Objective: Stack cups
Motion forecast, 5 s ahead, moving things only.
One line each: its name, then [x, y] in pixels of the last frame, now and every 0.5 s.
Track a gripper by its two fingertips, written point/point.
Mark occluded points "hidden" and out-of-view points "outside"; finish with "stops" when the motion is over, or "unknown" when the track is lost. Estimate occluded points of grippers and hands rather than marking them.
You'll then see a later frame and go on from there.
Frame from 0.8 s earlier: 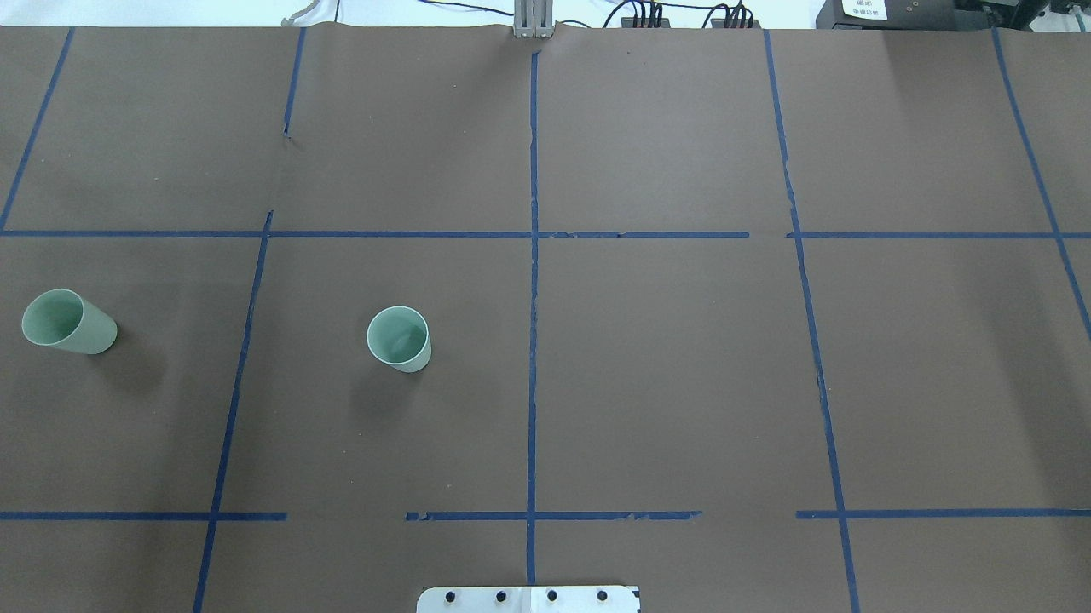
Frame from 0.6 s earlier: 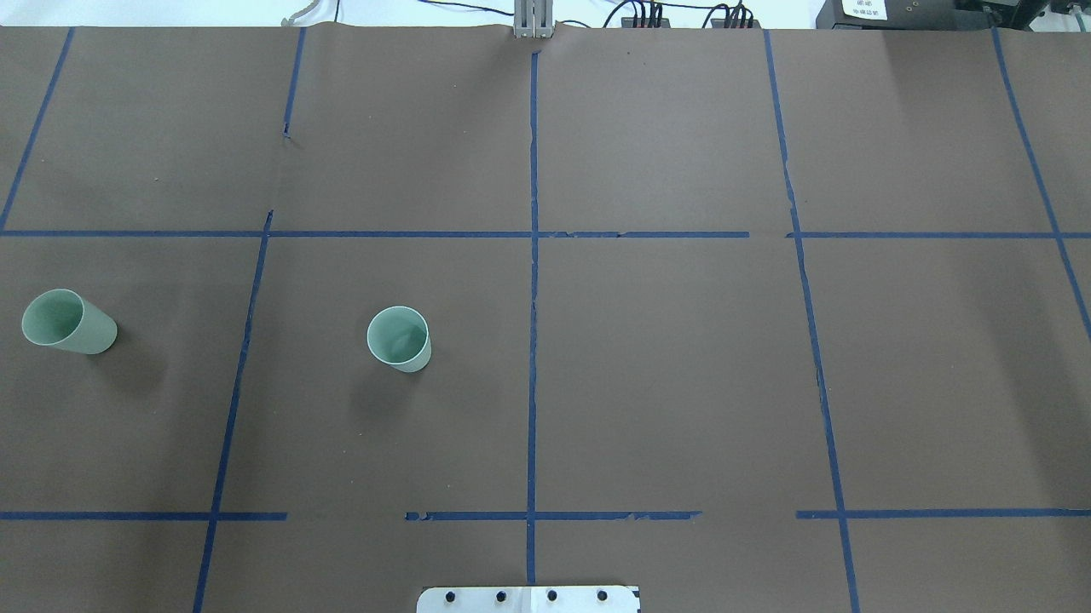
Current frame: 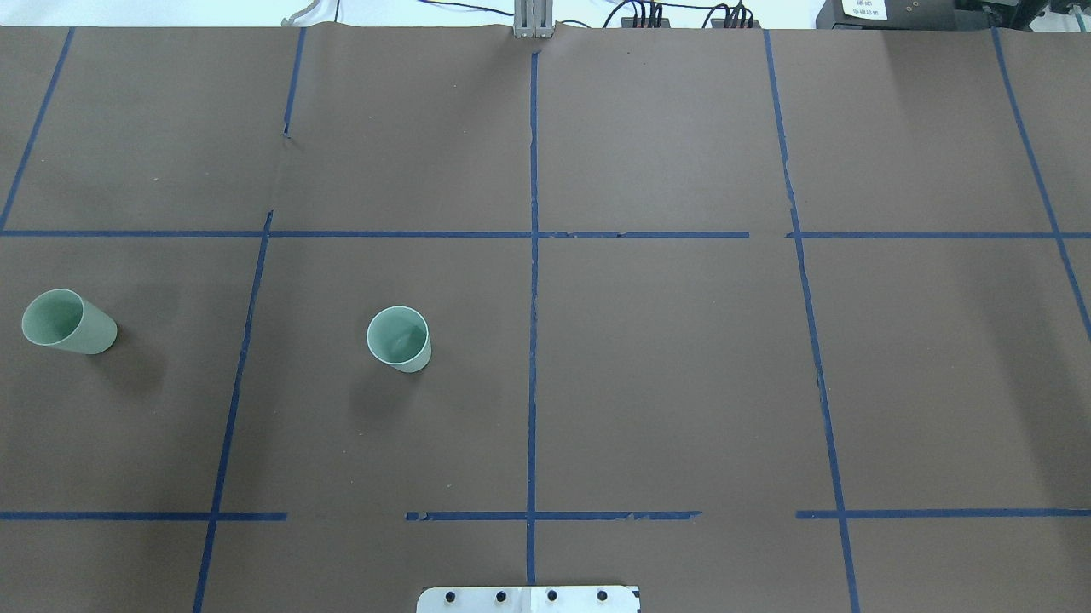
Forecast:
pale green cup: [70, 322] [70, 322] [69, 322] [67, 322] [73, 313] [115, 270] [246, 260] [354, 300] [382, 322] [390, 334] [395, 333]
robot's left gripper: outside outside outside/[24, 306] outside/[42, 320] [24, 319]/[26, 318] [65, 274]/[67, 273] [205, 258]/[208, 257] [322, 313]/[324, 312] [345, 332]/[347, 331] [342, 338]/[361, 326] [319, 345]/[382, 306]

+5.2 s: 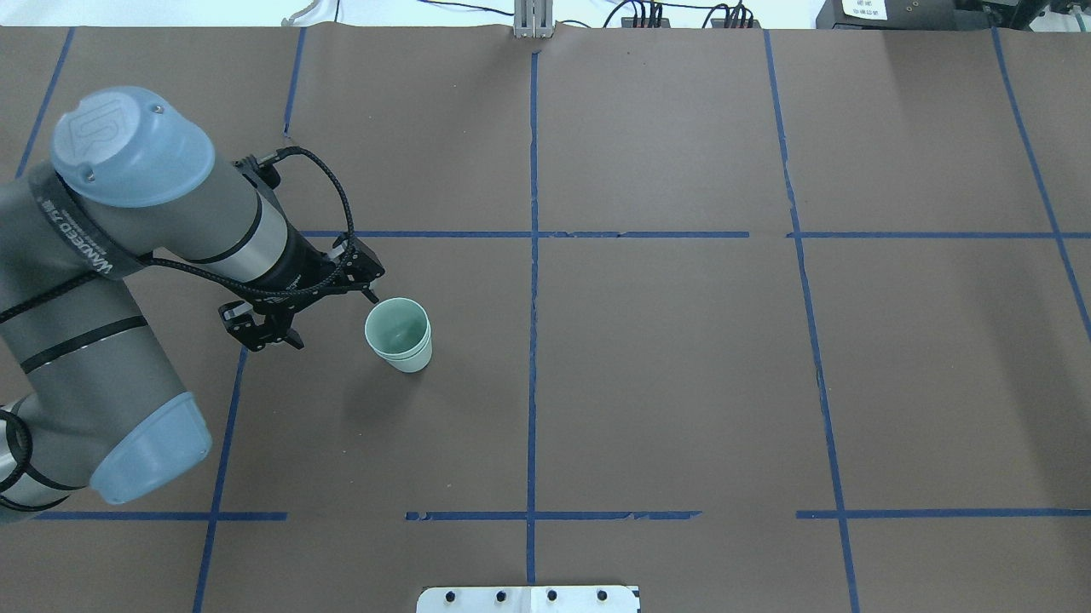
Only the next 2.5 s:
robot's left gripper: [299, 340]/[367, 300] [168, 297]/[243, 280] outside outside outside outside

